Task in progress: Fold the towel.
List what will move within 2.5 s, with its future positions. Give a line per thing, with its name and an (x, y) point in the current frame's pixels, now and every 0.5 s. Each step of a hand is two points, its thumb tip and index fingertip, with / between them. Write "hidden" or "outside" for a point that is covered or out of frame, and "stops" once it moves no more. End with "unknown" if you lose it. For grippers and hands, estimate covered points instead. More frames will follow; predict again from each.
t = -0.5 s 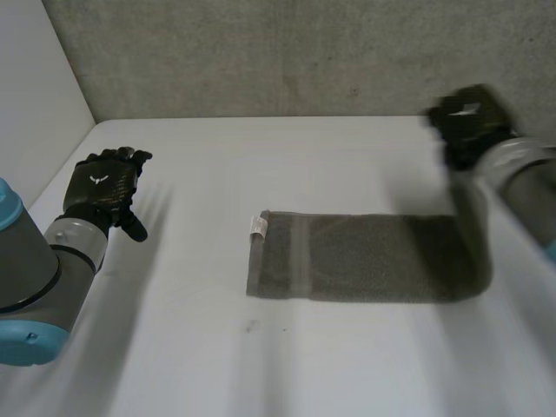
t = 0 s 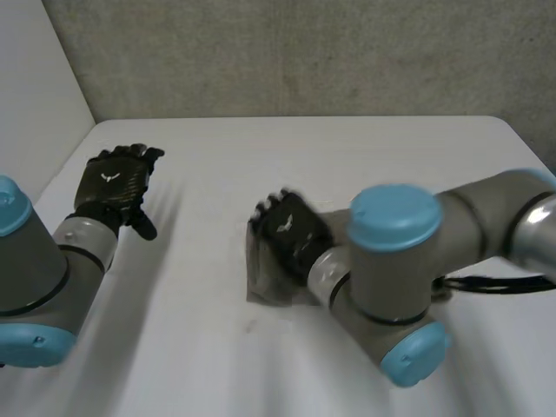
gray towel: (347, 255) (342, 255) (322, 257) (316, 259) (310, 261) (305, 262)
left robot hand: (152, 236)/(162, 153) (268, 251)/(295, 171) (208, 242)/(227, 155) (225, 250)/(243, 163) (241, 258)/(259, 172) (255, 264)/(272, 179)
right robot hand: (261, 239)/(251, 222) (434, 308)/(406, 239) (386, 213)/(372, 183) (381, 219)/(363, 175) (376, 225)/(355, 167) (372, 230)/(348, 160)

